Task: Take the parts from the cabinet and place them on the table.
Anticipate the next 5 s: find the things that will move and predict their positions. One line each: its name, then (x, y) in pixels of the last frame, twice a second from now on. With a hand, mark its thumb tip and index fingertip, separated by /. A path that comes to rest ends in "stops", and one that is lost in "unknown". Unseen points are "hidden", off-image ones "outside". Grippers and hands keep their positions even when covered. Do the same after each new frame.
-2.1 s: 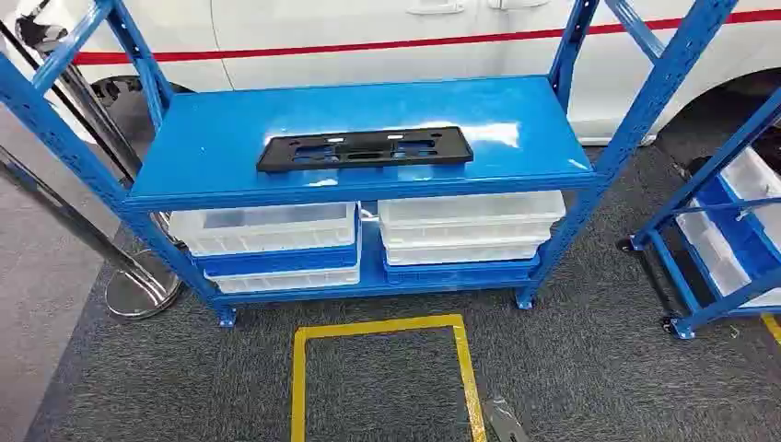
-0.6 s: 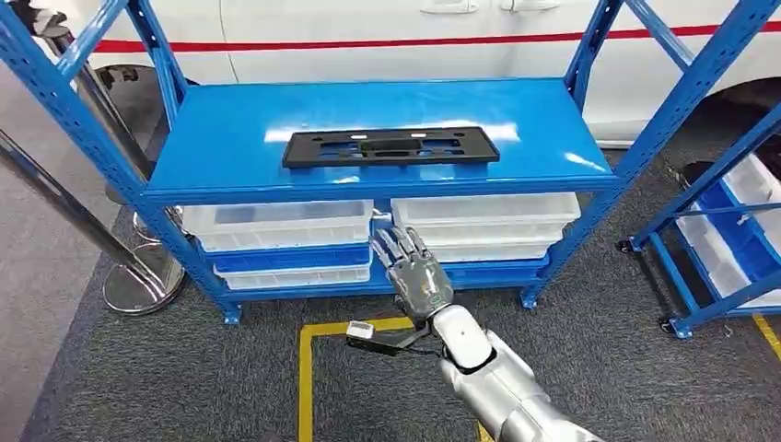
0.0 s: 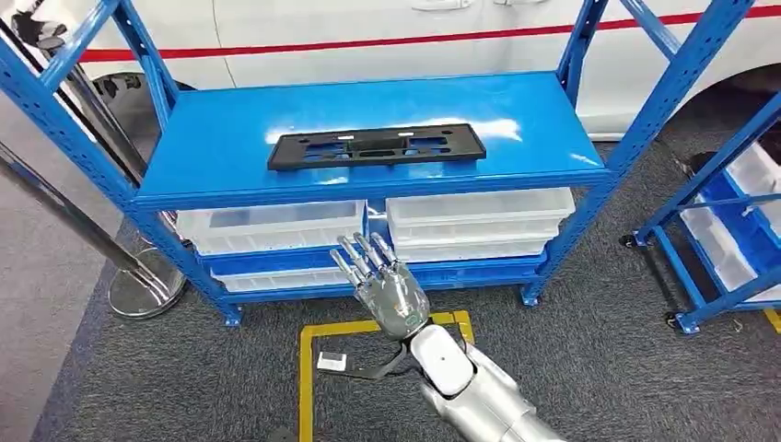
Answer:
black license plate holder: (377, 145) (379, 146) (379, 147) (376, 147) (374, 147) (374, 147) (364, 151) (365, 180) (367, 209) (367, 237) (361, 254)
right robot hand: (366, 305)/(332, 252) (378, 301)/(347, 250) (389, 296)/(362, 244) (400, 287)/(377, 231) (411, 278)/(392, 219) (413, 278)/(395, 217) (414, 281)/(395, 220) (415, 274)/(397, 214) (415, 268)/(399, 208) (419, 264)/(404, 205) (432, 267)/(418, 212)

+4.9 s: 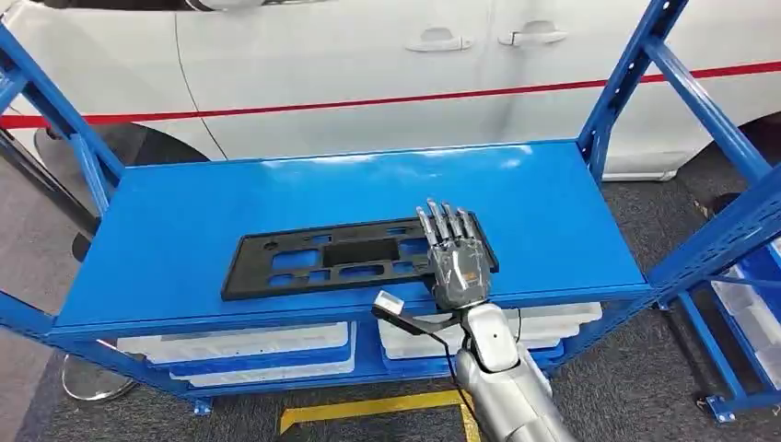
black license plate holder: (361, 255) (361, 252) (368, 237) (358, 204) (325, 180) (308, 184) (301, 190) (283, 210) (278, 218) (277, 223) (275, 225)
right robot hand: (431, 269)/(417, 209) (434, 263)/(419, 225) (441, 253)/(430, 229) (454, 240)/(444, 211) (467, 230)/(457, 197) (472, 232)/(463, 201) (471, 237)/(462, 206) (458, 253)/(450, 217) (453, 259)/(444, 224) (449, 262)/(441, 227) (445, 263)/(435, 228)

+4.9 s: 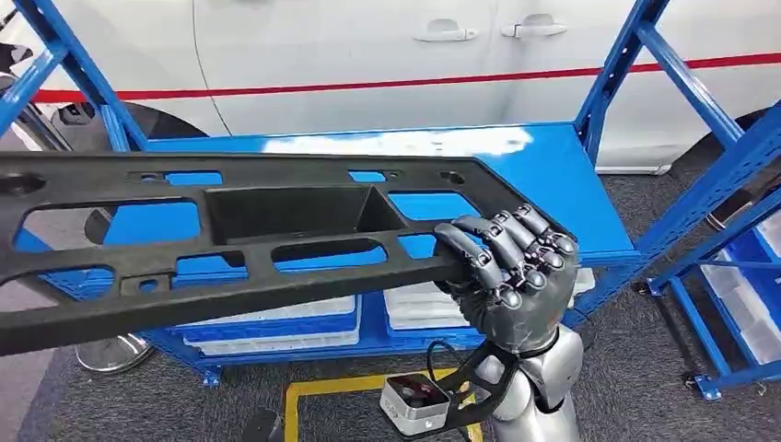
black license plate holder: (275, 225) (276, 226) (275, 227) (271, 229) (269, 230) (269, 230) (269, 231) (268, 229) (264, 231) (258, 235) (253, 237)
right robot hand: (445, 263)/(436, 228) (444, 263)/(433, 228) (443, 263)/(432, 228) (440, 263)/(428, 229) (438, 263)/(426, 230) (438, 263)/(426, 230) (438, 263)/(426, 230) (438, 263)/(426, 229) (436, 263)/(424, 230) (433, 264)/(420, 231) (428, 265)/(415, 232)

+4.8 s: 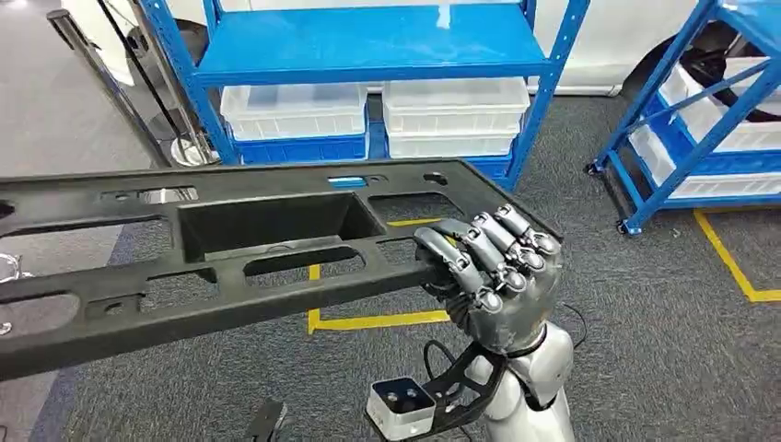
black license plate holder: (254, 237) (252, 237) (250, 238) (250, 241) (252, 241) (255, 241) (254, 248) (241, 268) (236, 272) (238, 270) (240, 267)
right robot hand: (430, 265)/(416, 232) (426, 265)/(412, 232) (424, 266)/(409, 233) (422, 267)/(406, 234) (421, 268)/(405, 235) (420, 268)/(405, 235) (414, 273)/(398, 241) (398, 289)/(377, 258) (393, 292)/(371, 261) (394, 290)/(374, 260) (396, 288)/(377, 258)

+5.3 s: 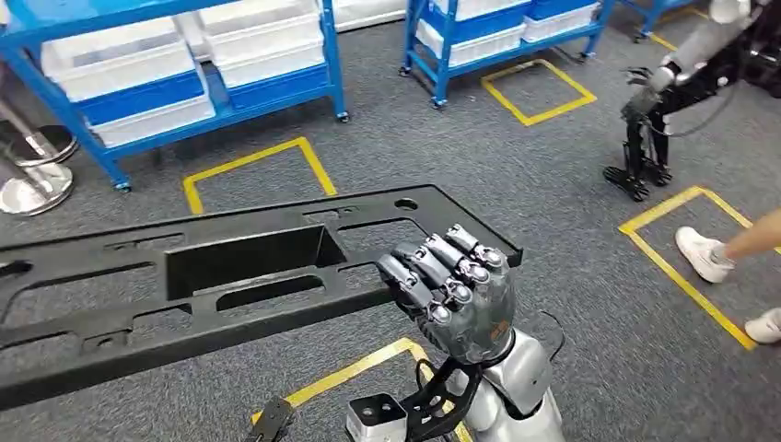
black license plate holder: (240, 266) (242, 264) (238, 264) (229, 263) (199, 261) (194, 253) (195, 244) (202, 234) (208, 229) (214, 222) (231, 218)
right robot hand: (398, 288)/(379, 259) (399, 286)/(382, 256) (399, 284)/(381, 255) (397, 283)/(378, 253) (388, 280)/(367, 250) (383, 270)/(361, 239) (379, 259)/(357, 226) (381, 252)/(360, 219) (383, 249)/(362, 217) (385, 245)/(364, 213) (391, 244)/(371, 211)
left robot hand: outside outside outside outside (283, 416)/(266, 386) (283, 410)/(266, 380) (283, 401)/(266, 374) (288, 400)/(273, 373) (290, 401)/(275, 374) (289, 399)/(274, 374) (289, 409)/(274, 381)

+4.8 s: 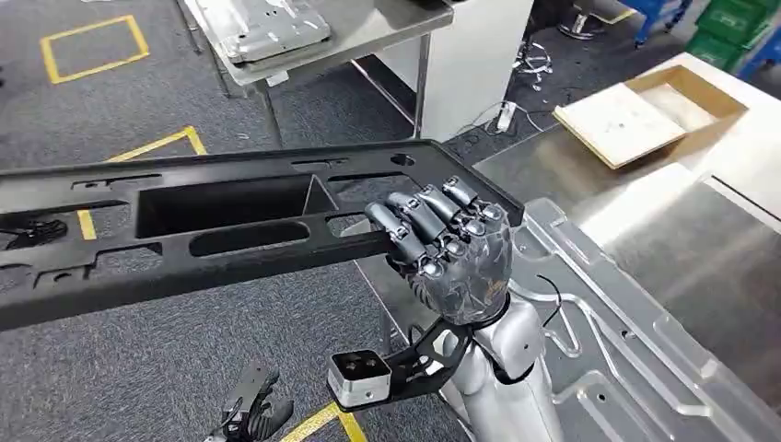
black license plate holder: (220, 214) (248, 223) (254, 216) (256, 210) (278, 194) (403, 161) (497, 166) (502, 182) (489, 185) (418, 165) (385, 162)
right robot hand: (388, 242)/(367, 209) (395, 247)/(376, 215) (394, 243)/(373, 211) (395, 238)/(376, 206) (409, 228)/(392, 197) (490, 202)/(482, 169) (548, 201)/(548, 155) (553, 216)/(557, 139) (547, 224)/(550, 138) (485, 219)/(504, 141) (479, 193)/(488, 135)
left robot hand: (292, 402)/(277, 375) (284, 420)/(269, 391) (287, 422)/(271, 394) (283, 426)/(267, 394) outside outside outside outside outside outside outside

